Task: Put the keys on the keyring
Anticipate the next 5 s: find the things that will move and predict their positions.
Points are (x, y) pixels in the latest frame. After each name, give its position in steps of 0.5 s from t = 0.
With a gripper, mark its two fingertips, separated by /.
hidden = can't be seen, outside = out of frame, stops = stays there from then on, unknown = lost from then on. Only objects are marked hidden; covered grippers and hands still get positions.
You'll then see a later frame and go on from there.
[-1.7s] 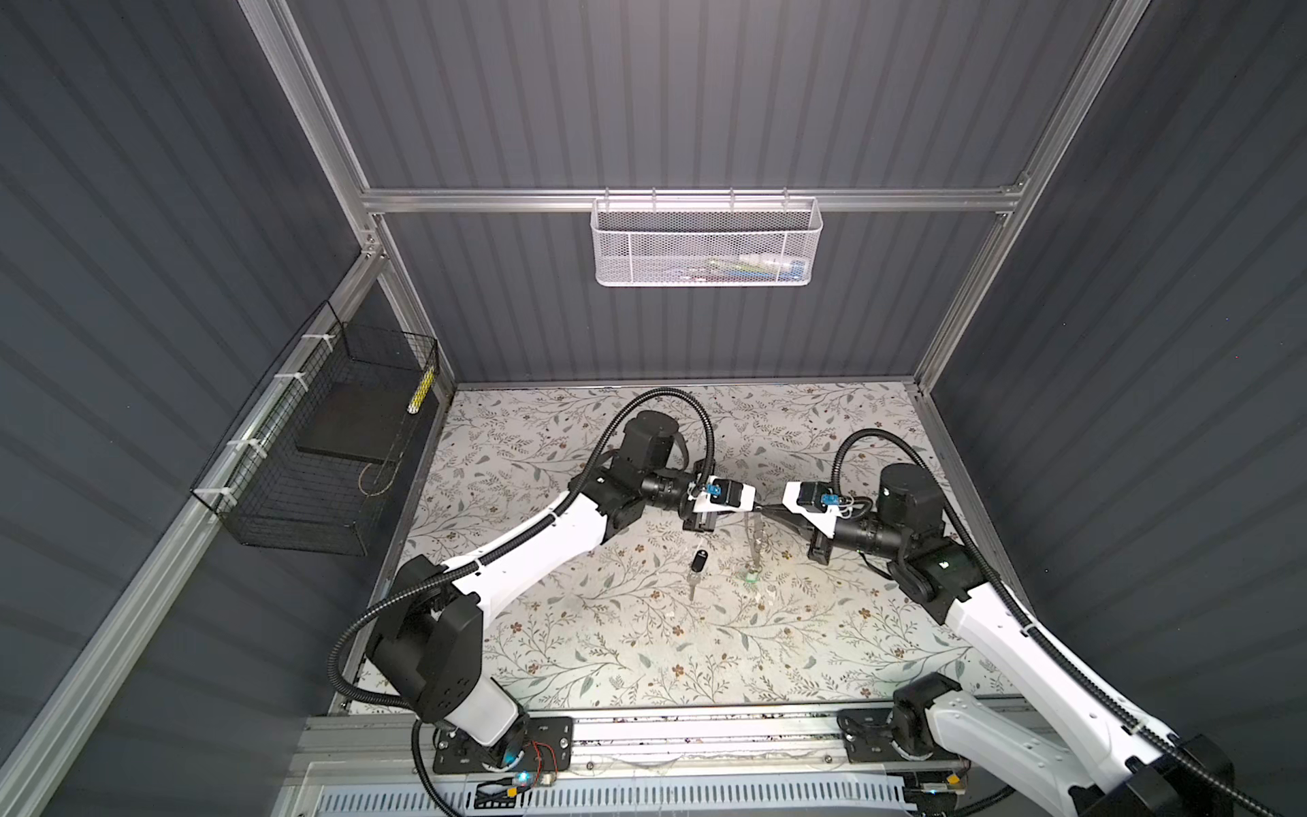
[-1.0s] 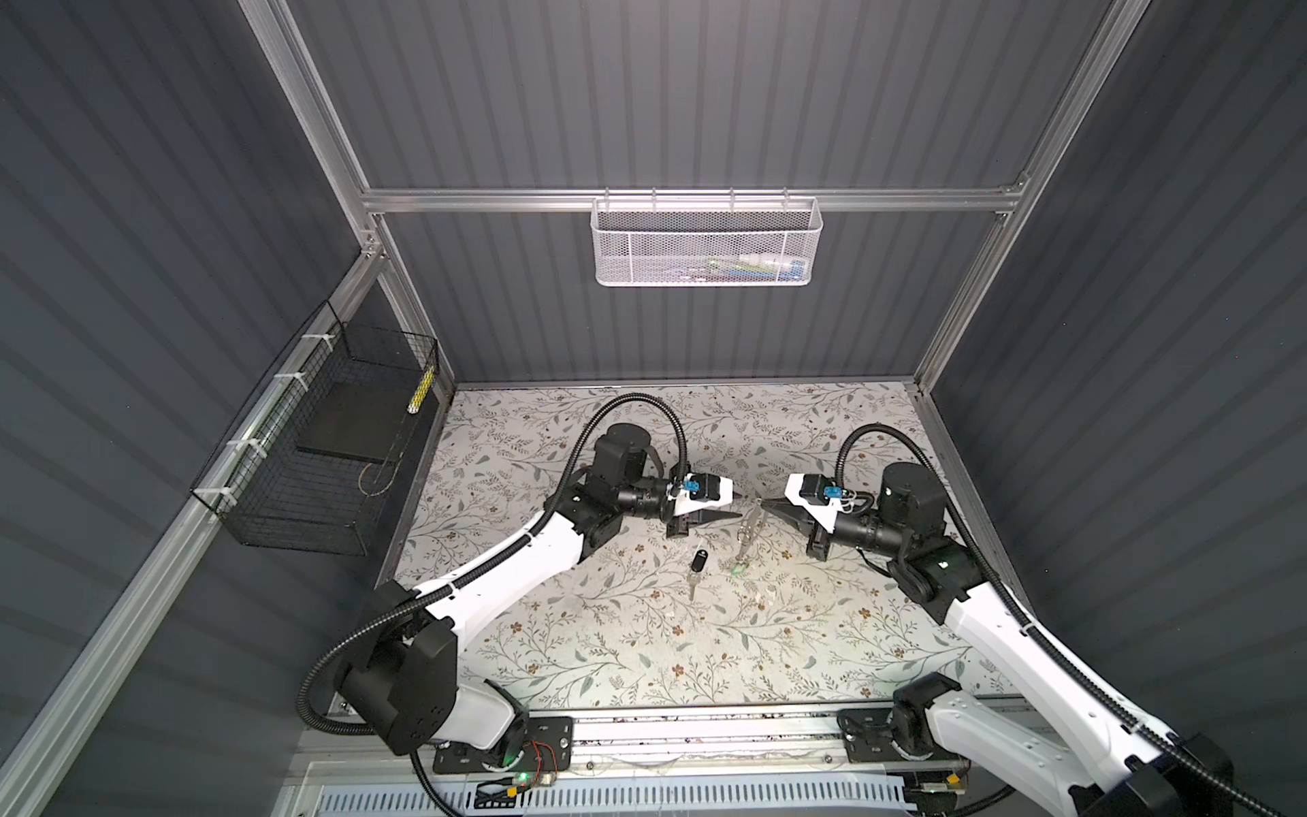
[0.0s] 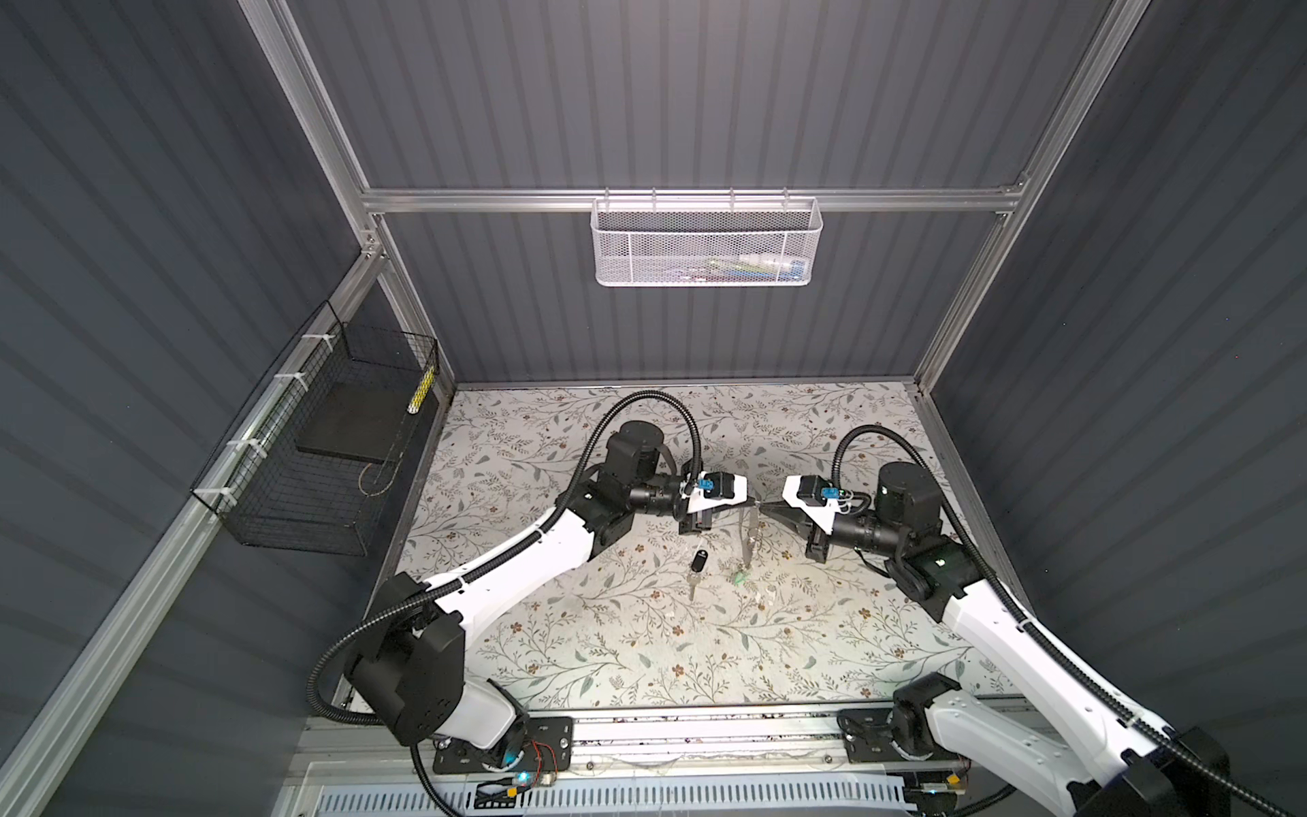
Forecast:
metal keyring holder: (747, 531) (750, 534) (753, 536) (756, 541) (759, 547) stops
key with black tag: (696, 570) (696, 570) (696, 570) (696, 570) (696, 570) (696, 570) (696, 570) (696, 571) (698, 567) (702, 556) (716, 540)
robot's left gripper: (753, 501)/(753, 503) (756, 508)/(756, 509) (759, 509)/(759, 510) (725, 467)/(730, 491) (697, 513)/(705, 524) (687, 565)/(694, 569) (690, 579)/(695, 581) (694, 576)/(700, 577) (698, 576)/(698, 576) (702, 562)/(703, 562) (715, 537)/(715, 537)

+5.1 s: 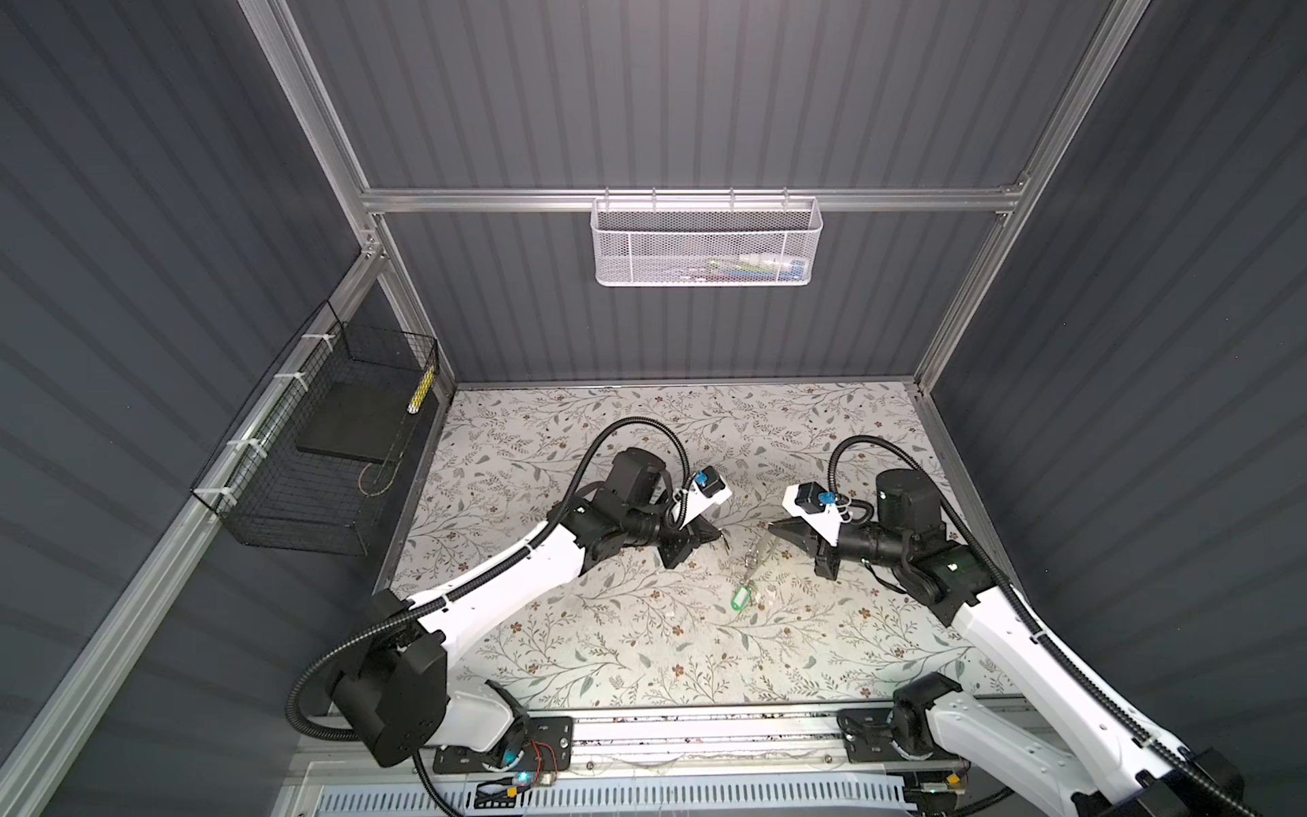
key with black tag: (719, 537) (743, 541) (747, 521) (748, 523) (749, 524) (747, 529) (749, 530) (751, 531) (752, 534) (745, 541) (733, 541)
robot's left gripper: (718, 535)/(718, 535) (743, 538)/(743, 538) (750, 520)/(750, 520) (748, 521)/(748, 521) (749, 524)/(749, 524) (750, 531)/(750, 531) (750, 528)/(750, 529) (751, 527)/(751, 527) (750, 532)/(750, 532) (745, 528)/(748, 534) (723, 510)/(729, 530)
robot's right gripper: (770, 528)/(771, 528) (763, 524)/(763, 524) (763, 522)/(763, 522) (763, 522)/(763, 522) (762, 524)/(763, 523) (763, 523)/(763, 523) (762, 525)/(762, 524) (763, 525)/(763, 524) (767, 530)/(767, 529) (763, 527)/(763, 527) (749, 512)/(749, 511)

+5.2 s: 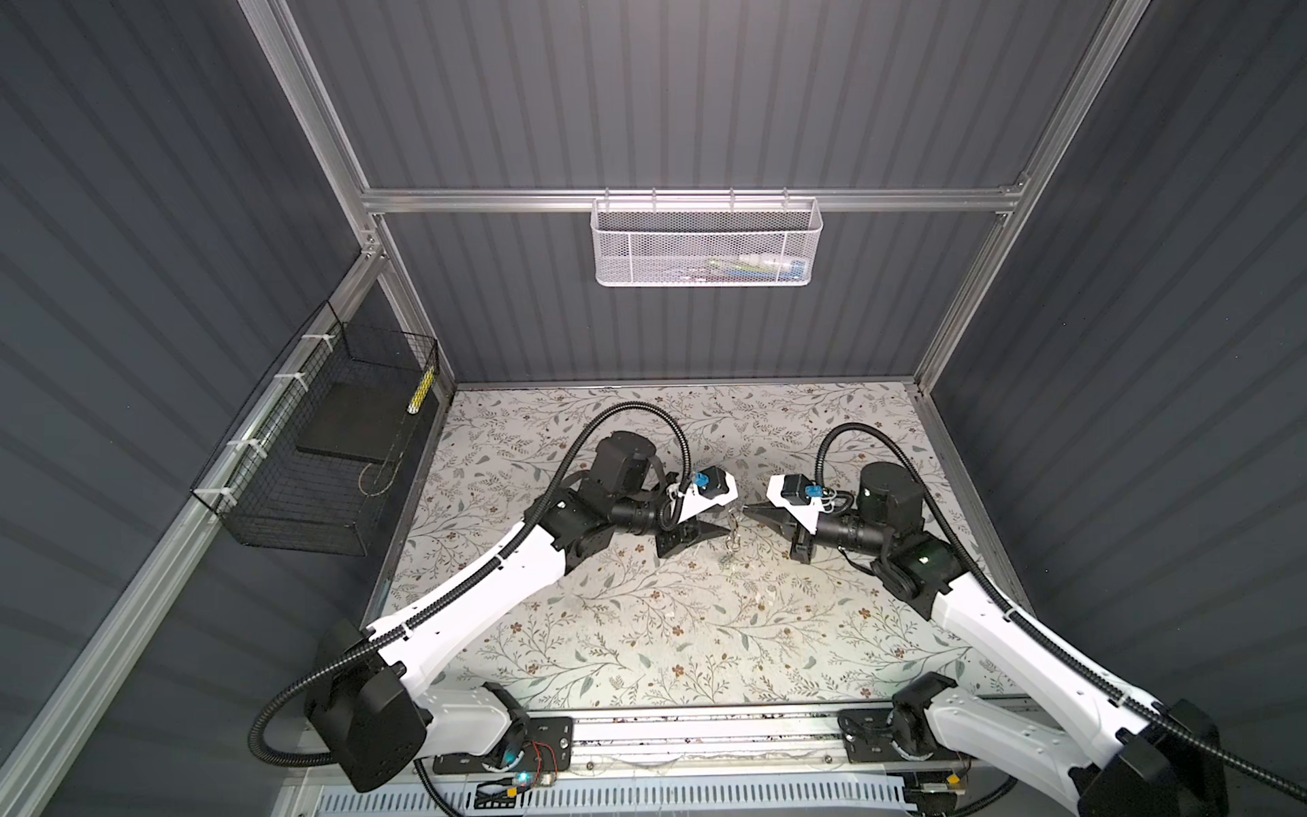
key with green tag: (725, 570) (725, 574) (723, 596) (729, 590) (733, 564) (742, 580) (723, 577) (722, 569) (756, 586) (743, 577) (717, 578)

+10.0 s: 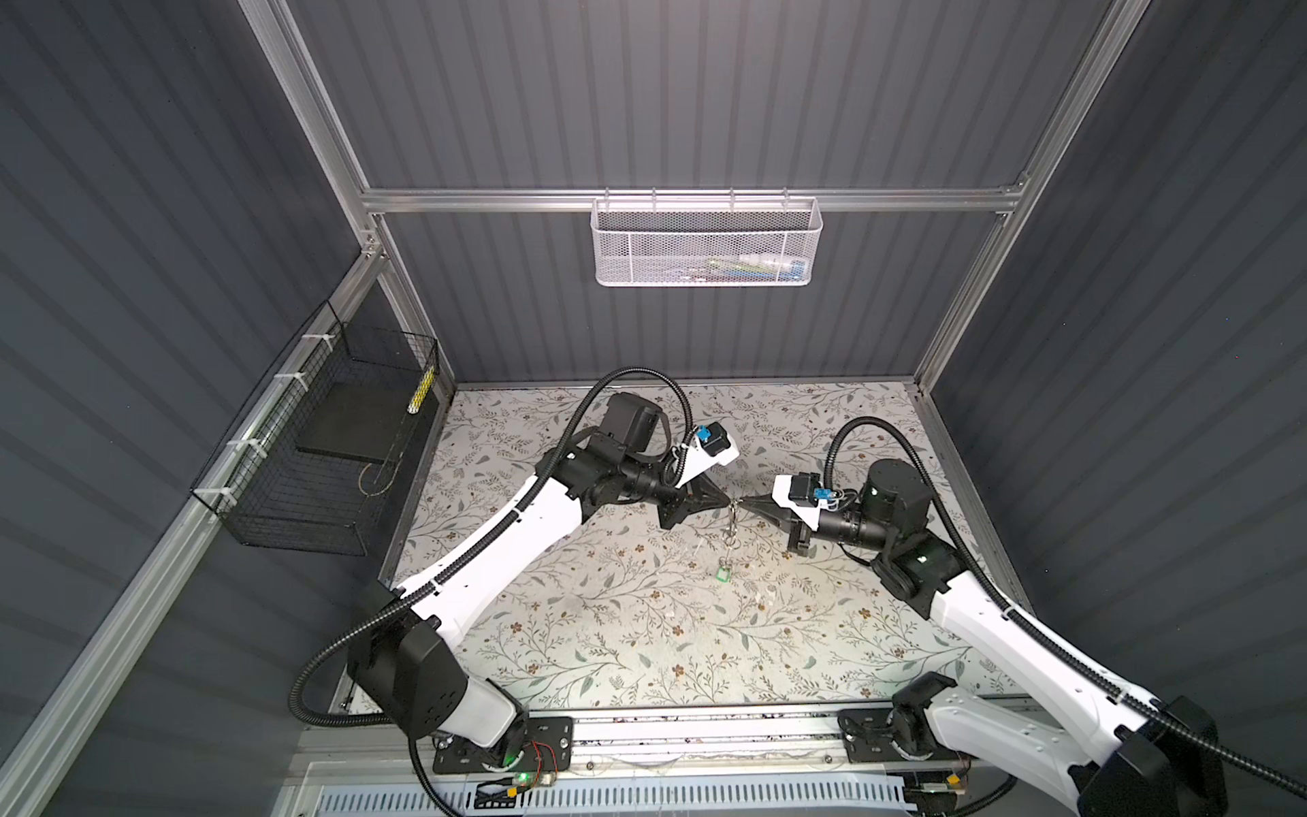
key with green tag: (723, 572) (729, 576) (721, 568) (739, 561) (755, 567) (761, 563) (737, 560) (730, 565) stops

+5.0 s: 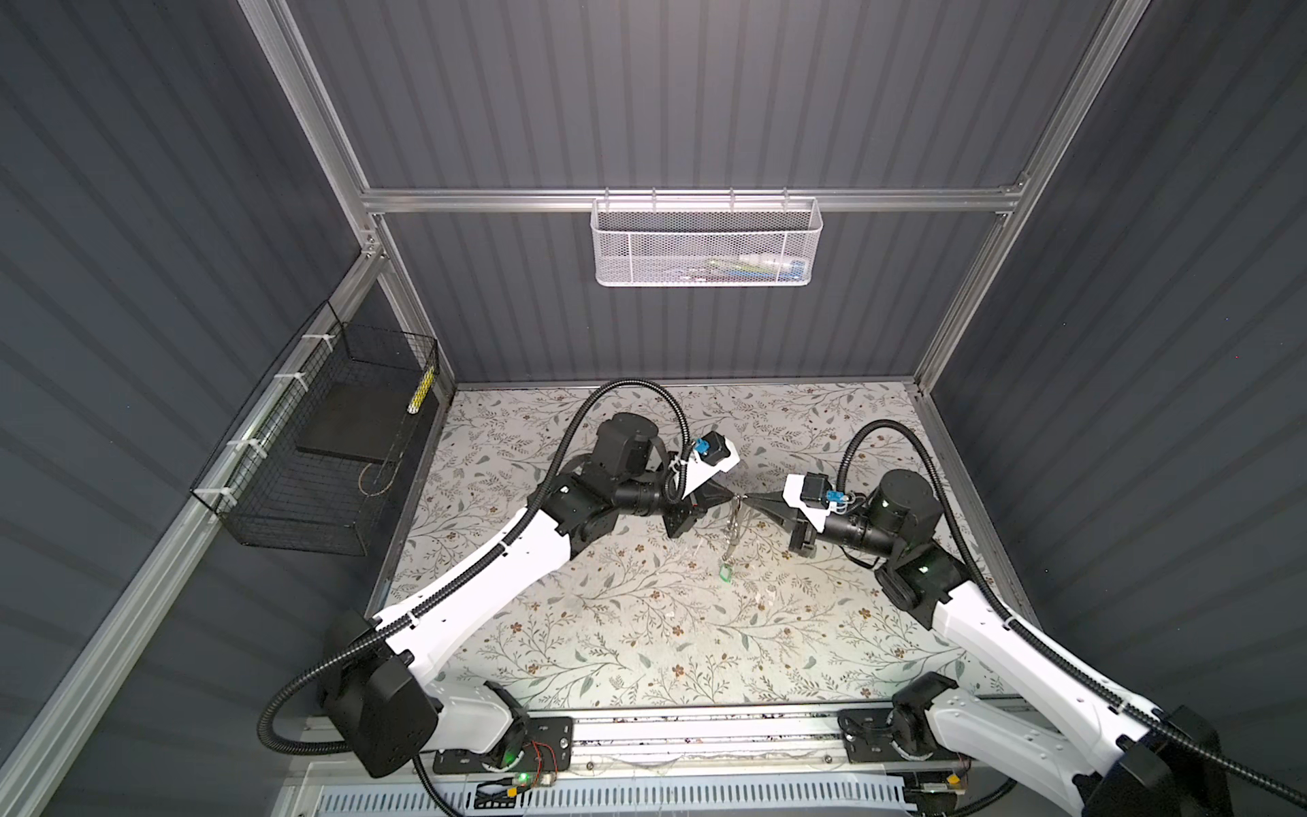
key with green tag: (725, 572) (723, 580) (729, 572) (758, 580) (745, 567) (721, 566) (707, 571) (738, 577) (726, 565) (716, 567) (732, 572)
robot's left gripper: (730, 496)/(731, 497) (730, 497)/(733, 506) (735, 504)/(735, 505) (739, 509)/(739, 509) (729, 499)/(732, 524) (724, 487)/(728, 509) (737, 490)/(739, 505) (741, 498)/(741, 501) (736, 483)/(736, 483) (729, 487)/(729, 487) (728, 492)/(728, 492)
robot's right gripper: (744, 498)/(744, 498) (743, 501)/(743, 500) (743, 501)/(743, 501) (745, 500)/(745, 500) (747, 497)/(748, 497) (747, 498)/(747, 498) (746, 500)/(746, 500) (746, 501)/(746, 500) (755, 498)/(763, 477) (749, 491)/(757, 474) (742, 491)/(746, 482)

